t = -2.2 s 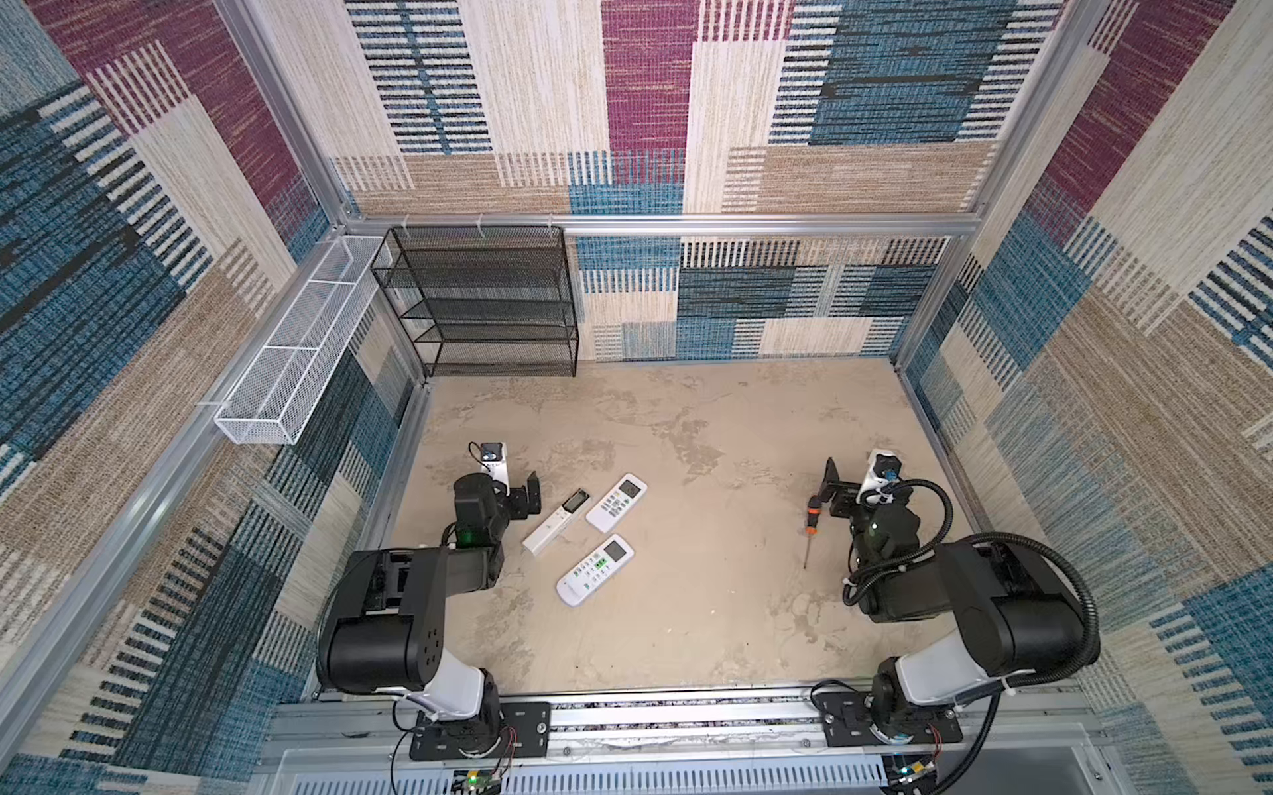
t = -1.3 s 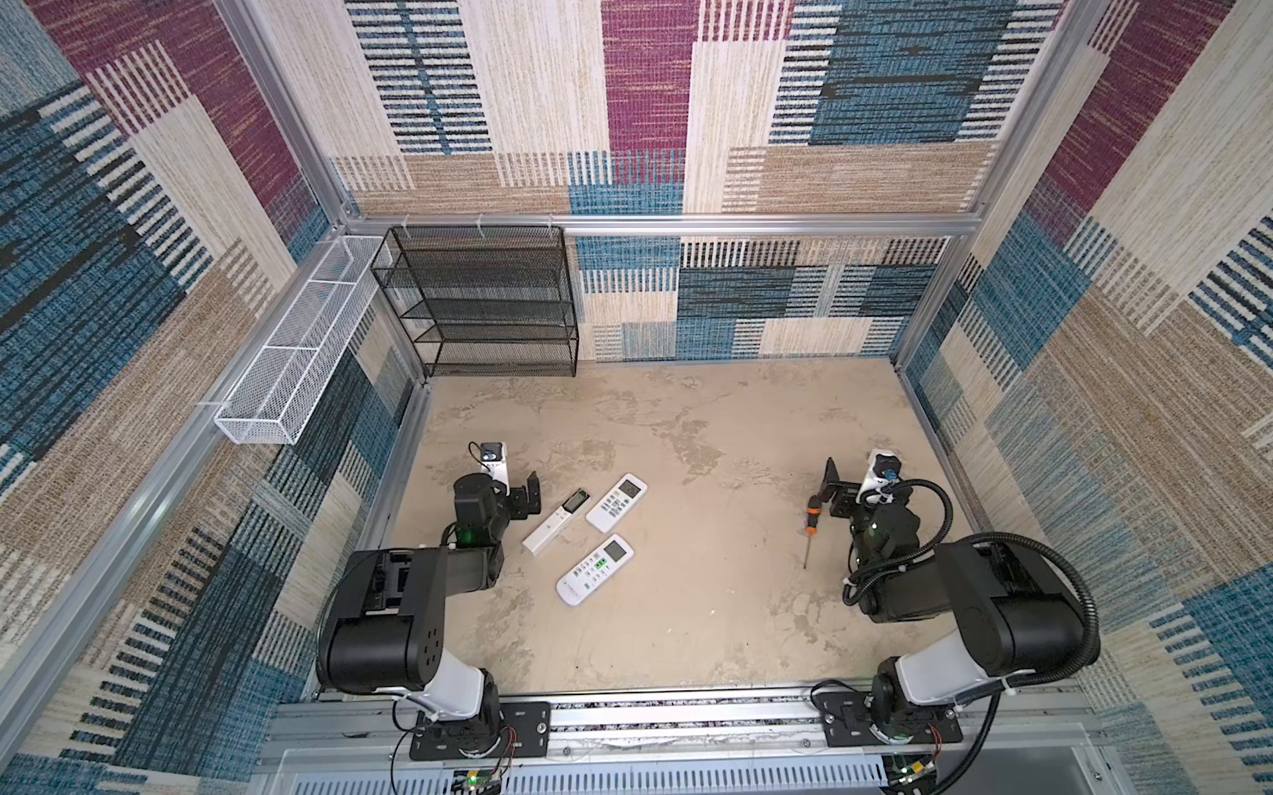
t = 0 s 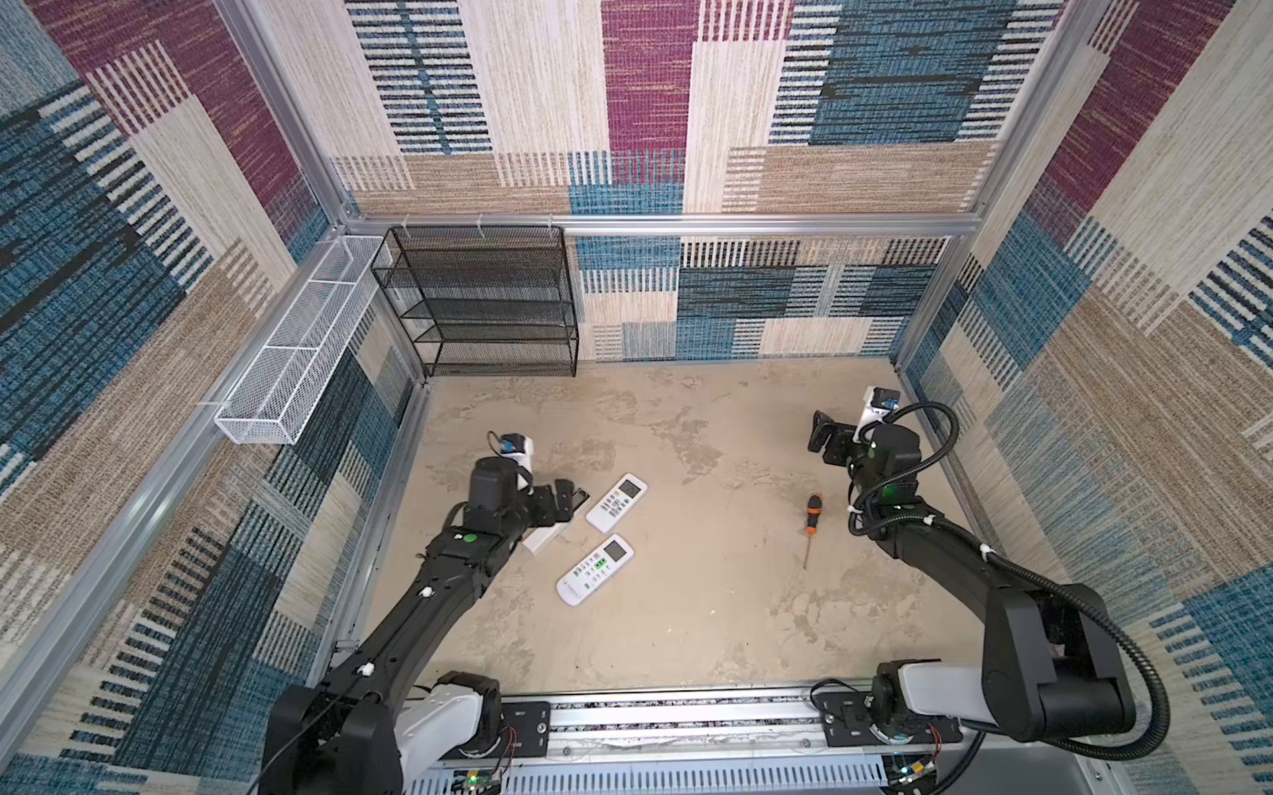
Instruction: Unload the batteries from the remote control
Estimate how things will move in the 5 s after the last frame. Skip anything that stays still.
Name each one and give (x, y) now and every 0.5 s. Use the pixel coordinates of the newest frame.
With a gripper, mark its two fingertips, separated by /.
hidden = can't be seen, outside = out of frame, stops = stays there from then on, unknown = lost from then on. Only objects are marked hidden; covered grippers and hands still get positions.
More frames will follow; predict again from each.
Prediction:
large white remote control: (595, 570) (595, 570) (595, 570) (599, 569) (613, 556) (628, 540) (636, 529) (637, 525) (640, 495) (653, 498) (651, 512)
robot's left gripper: (523, 488)/(571, 485) (580, 528)/(627, 543) (582, 558)/(627, 572) (588, 563)/(619, 566) (610, 547)/(638, 540) (625, 526)/(650, 515) (628, 526)/(652, 512) (624, 523)/(649, 509) (601, 512)/(643, 486) (599, 501)/(618, 473) (623, 514)/(637, 489)
robot's right gripper: (816, 414)/(866, 423) (738, 475)/(780, 472) (733, 486)/(775, 483) (729, 495)/(767, 495) (698, 524)/(730, 523) (661, 539)/(682, 532) (646, 543)/(659, 537) (643, 545)/(647, 543) (651, 519)/(656, 515) (659, 515)/(666, 507) (663, 530)/(669, 521)

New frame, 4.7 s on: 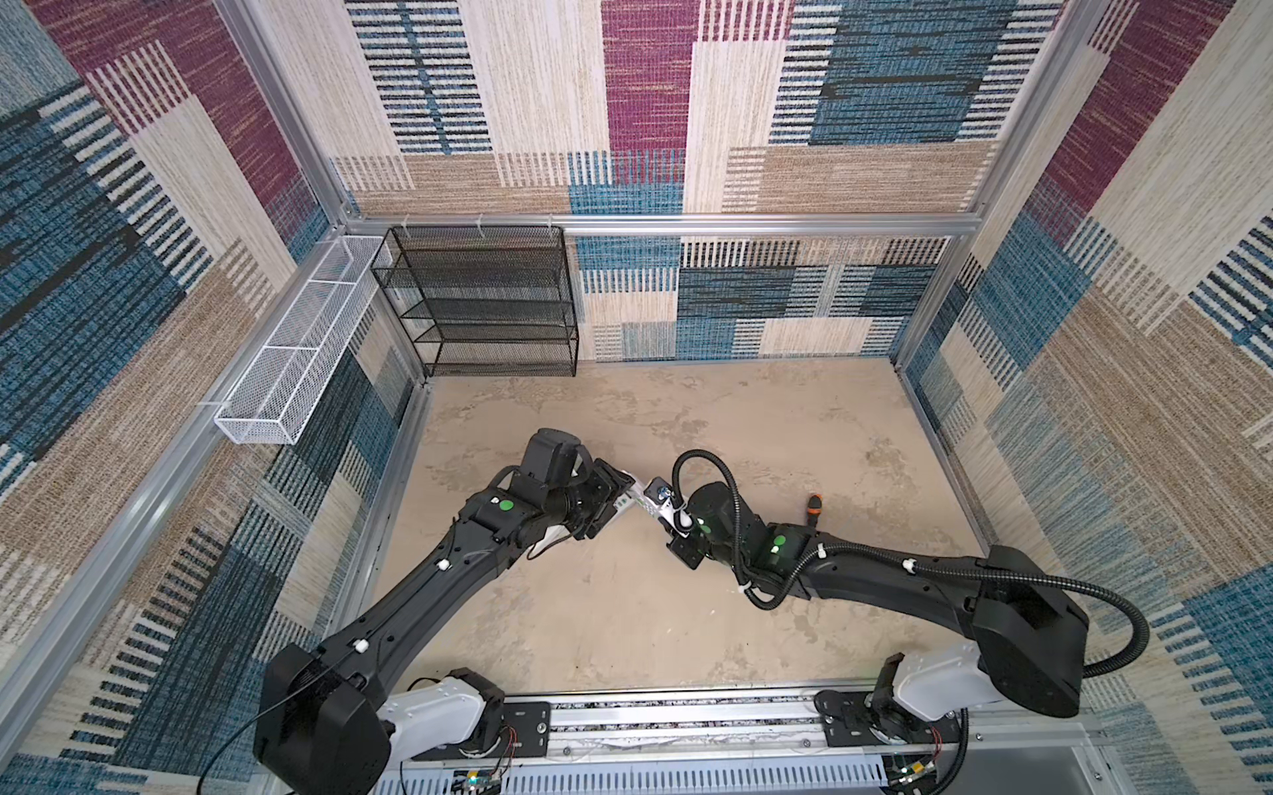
large white remote control: (654, 505) (648, 517) (644, 509) (641, 500) (646, 483) (647, 471) (645, 471) (646, 473) (648, 476) (652, 487) (669, 528)
white battery cover: hidden hidden hidden (667, 514) (674, 494) (677, 480) (676, 479) (677, 481) (681, 480) (690, 467) hidden
robot's left gripper: (615, 507)/(632, 480) (623, 518)/(635, 496) (634, 511)/(637, 506) (622, 494)/(626, 488) (631, 477)/(634, 473) (628, 468)/(630, 463) (626, 466)/(628, 462) (627, 470)/(629, 465) (628, 473)/(630, 468) (630, 480)/(632, 475) (655, 535)/(658, 530)
robot's right gripper: (661, 519)/(667, 511) (665, 533)/(670, 523) (666, 536)/(673, 523) (654, 474)/(694, 448) (677, 469)/(703, 471) (676, 473)/(689, 478) (677, 473)/(684, 476) (681, 470)/(686, 472) (680, 469)/(682, 471) (691, 452)/(693, 452) (708, 460)/(711, 460)

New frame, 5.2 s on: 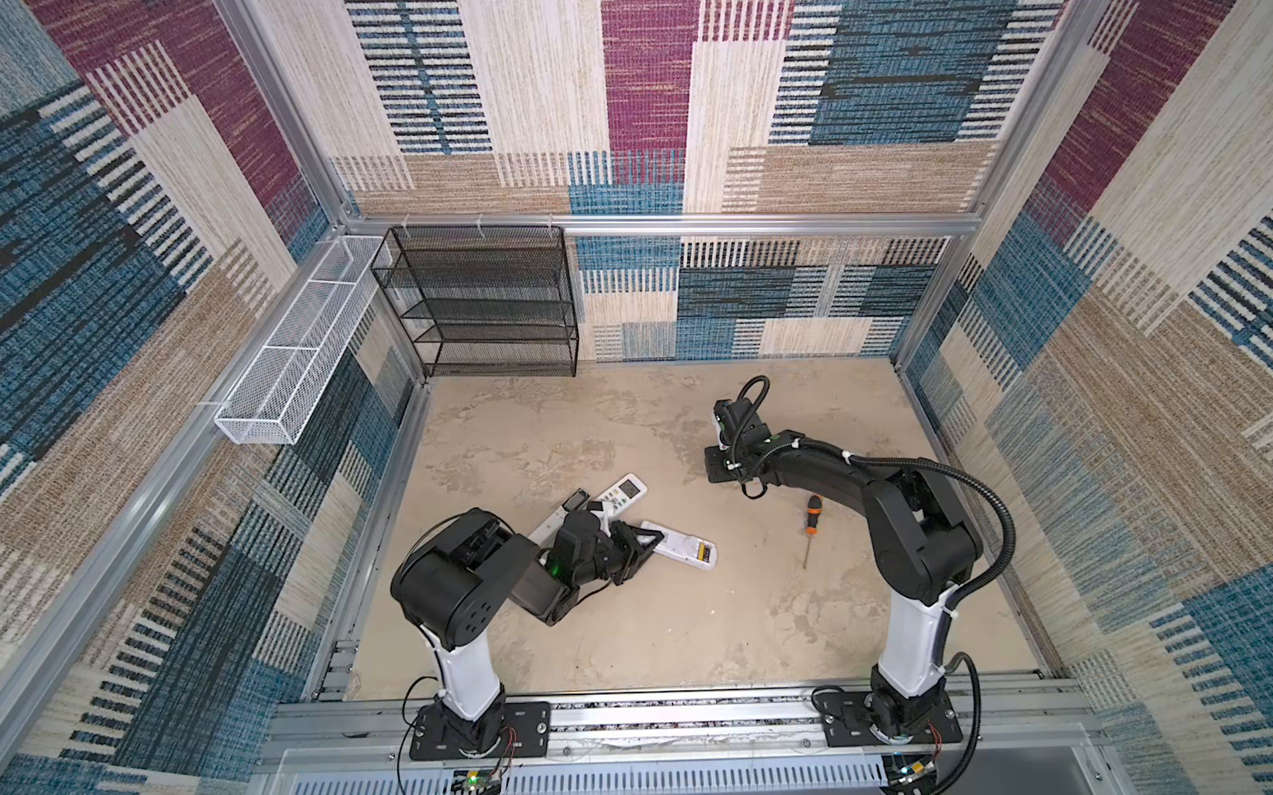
orange and black screwdriver: (810, 527) (810, 527) (810, 527) (808, 527) (805, 525) (804, 521) (793, 484) (788, 447) (793, 450) (791, 456) (784, 458)
robot's left gripper: (659, 541)/(661, 536) (651, 546)/(659, 530) (607, 545)/(625, 523) (619, 573)/(631, 568) (664, 573)/(673, 569) (672, 558)/(681, 553) (668, 527)/(680, 523) (740, 497)/(764, 507) (774, 477)/(798, 489) (791, 478)/(798, 482) (782, 484)/(784, 485)
robot's right gripper: (714, 464)/(719, 463) (711, 454)/(734, 451) (786, 473)/(816, 480) (794, 507)/(822, 516) (801, 505)/(811, 508) (799, 492)/(809, 495) (788, 456)/(797, 458) (781, 416)/(789, 415) (790, 421)/(798, 424) stops

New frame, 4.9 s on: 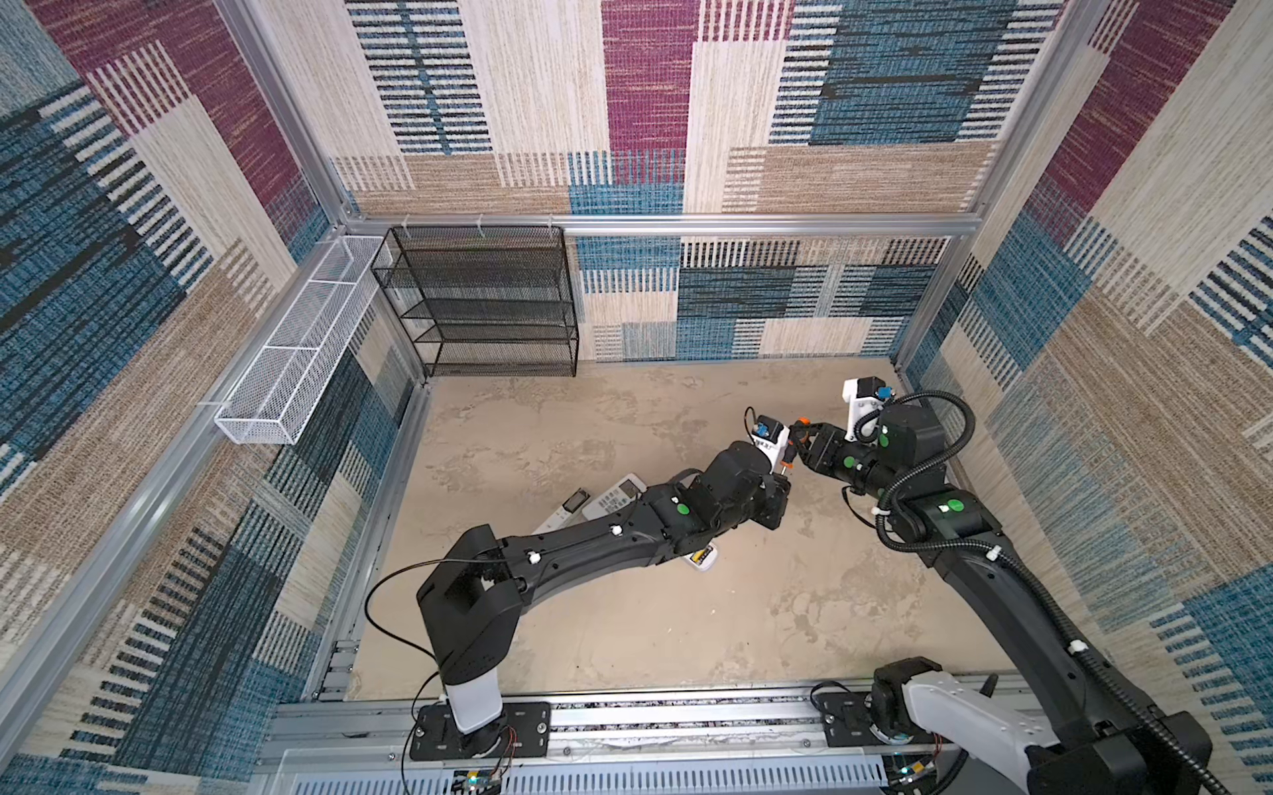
orange and black screwdriver: (790, 457) (764, 461) (762, 463) (766, 471) (756, 481) (746, 496) (741, 502) (735, 503) (733, 508) stops
robot's left gripper: (785, 481)/(787, 482) (757, 486)/(758, 487) (757, 488)/(758, 489) (744, 485)/(758, 494) (669, 500)/(715, 519) (639, 557)/(677, 555) (670, 548)/(685, 541) (682, 540)/(693, 535) stops
robot's right gripper: (789, 429)/(800, 433) (762, 426)/(780, 429) (751, 447)/(757, 448) (752, 456)/(758, 457) (744, 466)/(753, 464) (730, 487)/(740, 480) (726, 491)/(736, 485) (720, 488)/(731, 483) (717, 500)/(727, 494) stops

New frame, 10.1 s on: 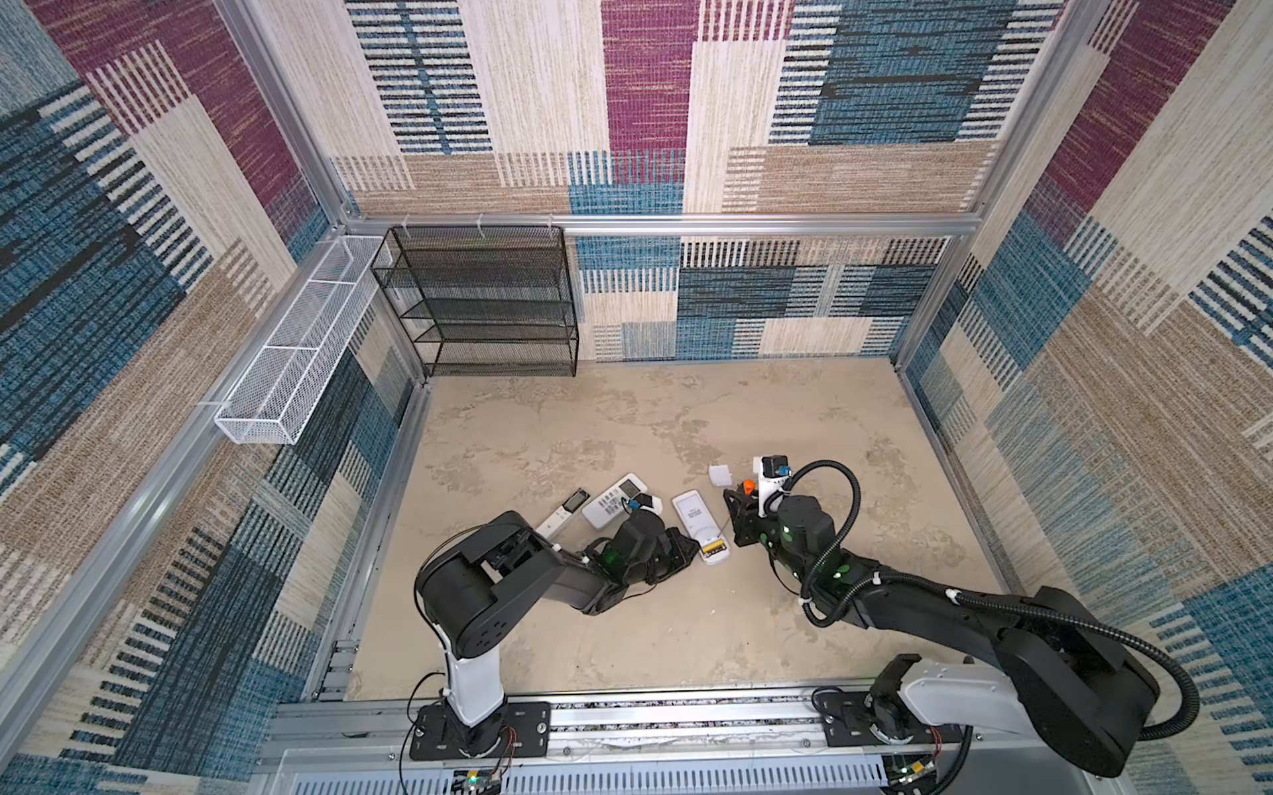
robot's left gripper: (696, 550)/(699, 548) (696, 550)/(700, 548) (697, 550)/(700, 548) (698, 550)/(700, 548) (692, 555)/(700, 551) (685, 555)/(695, 550) (689, 563)/(696, 560) (704, 574)/(706, 573) (699, 570)/(700, 569) (694, 556)/(699, 553) (691, 545)/(695, 543)

